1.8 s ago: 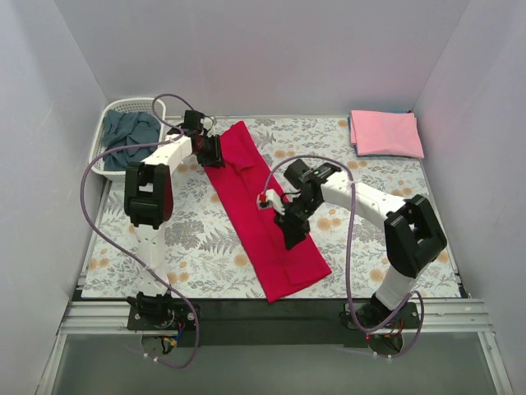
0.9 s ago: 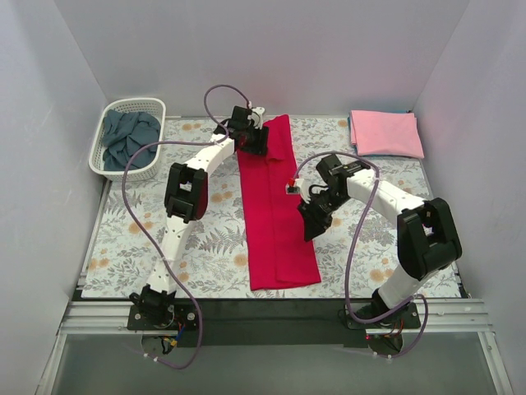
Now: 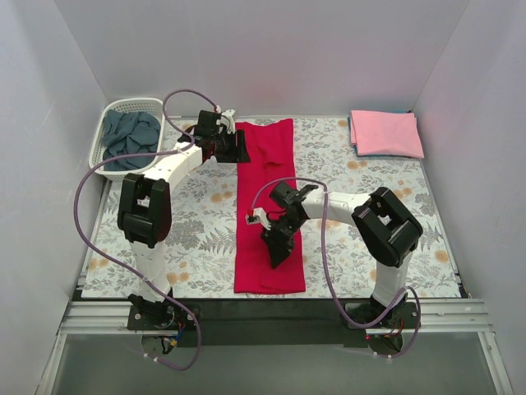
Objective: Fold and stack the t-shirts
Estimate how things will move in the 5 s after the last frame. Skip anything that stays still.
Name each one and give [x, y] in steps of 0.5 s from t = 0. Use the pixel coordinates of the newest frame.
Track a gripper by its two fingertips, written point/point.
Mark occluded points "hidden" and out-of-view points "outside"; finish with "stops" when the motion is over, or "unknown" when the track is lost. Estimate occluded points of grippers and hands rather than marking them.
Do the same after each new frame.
red t-shirt: [268, 208] [268, 208] [267, 204] [267, 195] [267, 192] stops
robot's left gripper: [238, 160]/[250, 160] [246, 173]/[253, 171] [246, 181]/[252, 178] [246, 169]/[253, 166] [227, 151]/[244, 152] [220, 197]/[233, 220] [238, 266]/[237, 283] [240, 264]/[240, 279] [241, 265]/[241, 278] [244, 263]/[244, 267] [242, 267]/[242, 269]
robot's right gripper: [272, 266]/[272, 263] [273, 184]/[273, 184] [276, 184]/[276, 184] [274, 170]/[275, 170] [281, 148]/[293, 134] [304, 216]/[308, 188] [302, 269]/[298, 252] [298, 272]/[295, 262] [295, 266]/[295, 266] stops

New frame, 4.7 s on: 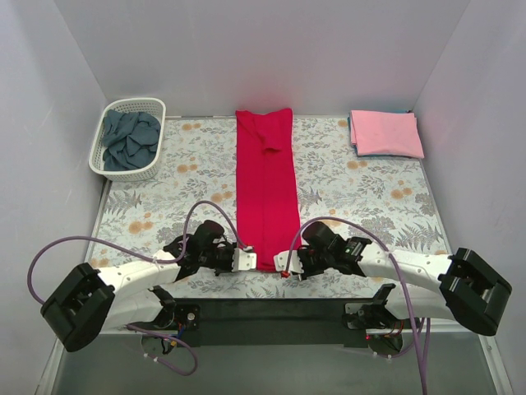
red t-shirt: [267, 192] [266, 186] [266, 178] [266, 169] [265, 164] stops
robot's left gripper: [243, 264]/[243, 266] [242, 260]/[242, 263] [241, 218]/[241, 220] [240, 177]/[240, 179] [239, 164]/[239, 166] [239, 161]/[240, 164] [225, 148]/[232, 158] [235, 149]/[243, 152] [236, 159]/[246, 159] stops
robot's right gripper: [298, 267]/[298, 267] [297, 260]/[297, 260] [297, 218]/[297, 218] [294, 179]/[294, 179] [290, 164]/[290, 164] [291, 164]/[291, 164] [300, 128]/[303, 120] [294, 147]/[301, 141] [285, 140]/[290, 137] [277, 146]/[282, 144] [278, 150]/[283, 149]

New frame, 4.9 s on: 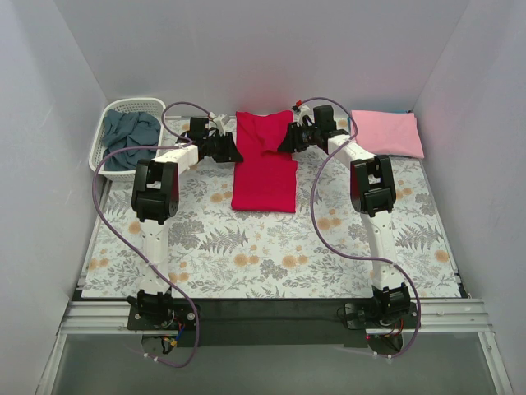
red t-shirt: [265, 162] [265, 162] [264, 162] [264, 162] [267, 160] [267, 160] [267, 160] [267, 160] [267, 160] [266, 166] [261, 194]
robot's left gripper: [239, 160]/[244, 160] [239, 162]/[241, 162] [237, 162]/[238, 162] [234, 161]/[236, 161] [207, 147]/[219, 151] [238, 203]/[240, 213] [241, 197]/[243, 208] [241, 197]/[242, 207] [241, 199]/[242, 207] [241, 203]/[242, 205] [238, 231]/[238, 234]
robot's right gripper: [278, 150]/[282, 148] [279, 151]/[284, 150] [280, 151]/[285, 149] [279, 151]/[286, 149] [284, 143]/[297, 127] [291, 211]/[294, 195] [293, 205]/[294, 195] [294, 209]/[295, 194] [294, 212]/[295, 199] [293, 205]/[293, 205] [298, 227]/[298, 227]

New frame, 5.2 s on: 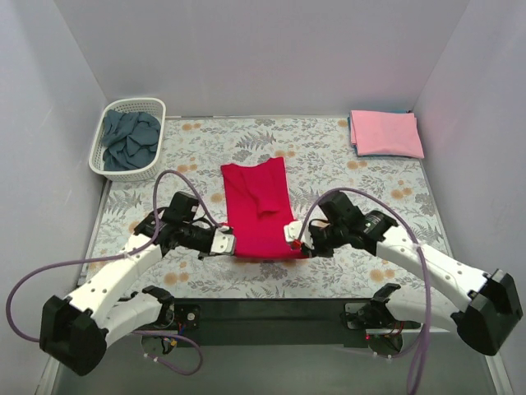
red t-shirt: [260, 211] [260, 222] [260, 232] [260, 241] [259, 249] [259, 251] [259, 251] [259, 249] stops
robot's left gripper: [236, 252]/[235, 254] [229, 214]/[229, 217] [230, 200]/[231, 201] [229, 235]/[229, 238] [249, 225]/[249, 237] [261, 230]/[261, 239] [262, 233]/[262, 235] [261, 214]/[262, 217] stops
robot's right gripper: [302, 252]/[302, 252] [290, 209]/[290, 209] [283, 199]/[283, 199] [288, 237]/[288, 235] [270, 196]/[270, 195] [256, 216]/[257, 216] [258, 226]/[258, 226] [258, 226]/[258, 226] [257, 222]/[258, 222] [257, 215]/[257, 215] [259, 224]/[259, 224]

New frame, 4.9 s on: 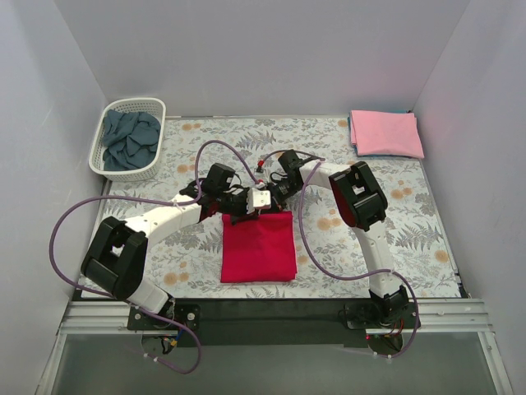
red t-shirt: [259, 247] [258, 244] [257, 241] [256, 239] [256, 237] [256, 237] [258, 231] [262, 219] [263, 215] stops
robot's left gripper: [258, 216]/[258, 218] [257, 208]/[257, 210] [259, 206]/[259, 208] [261, 203]/[261, 207] [235, 169]/[242, 178] [225, 201]/[234, 202] [230, 205]/[231, 205] [230, 191]/[232, 191] [223, 197]/[231, 196] [227, 216]/[234, 213] [228, 234]/[235, 231]
robot's right gripper: [259, 222]/[259, 222] [259, 225]/[260, 225] [257, 216]/[259, 215] [271, 187]/[278, 182] [292, 203]/[300, 202] [286, 209]/[293, 209] [288, 208]/[288, 208] [291, 188]/[291, 188] [293, 191]/[301, 190] [290, 221]/[297, 222] [289, 236]/[295, 236]

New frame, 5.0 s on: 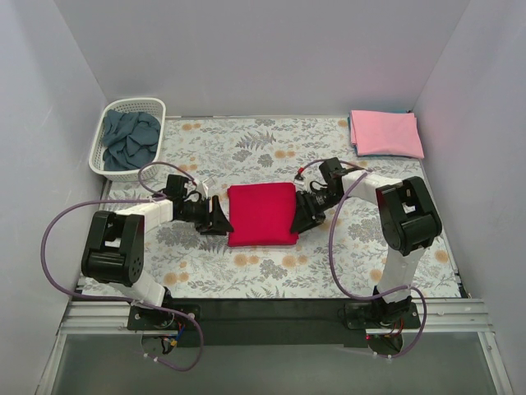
robot's left gripper: [227, 233]/[234, 230] [231, 239]/[234, 238] [228, 239]/[229, 238] [229, 221]/[236, 219] [242, 243]/[250, 234] [242, 210]/[248, 206] [244, 194]/[251, 186] [227, 171]/[236, 167] [282, 215]/[287, 228] [290, 233]/[291, 246] [292, 234]/[292, 236]
robot's right gripper: [290, 232]/[296, 232] [292, 244]/[292, 244] [296, 244]/[296, 244] [288, 225]/[298, 220] [278, 241]/[285, 245] [282, 198]/[289, 196] [274, 183]/[282, 186] [289, 164]/[301, 162] [310, 194]/[328, 195] [321, 204]/[339, 212] [315, 208]/[329, 220]

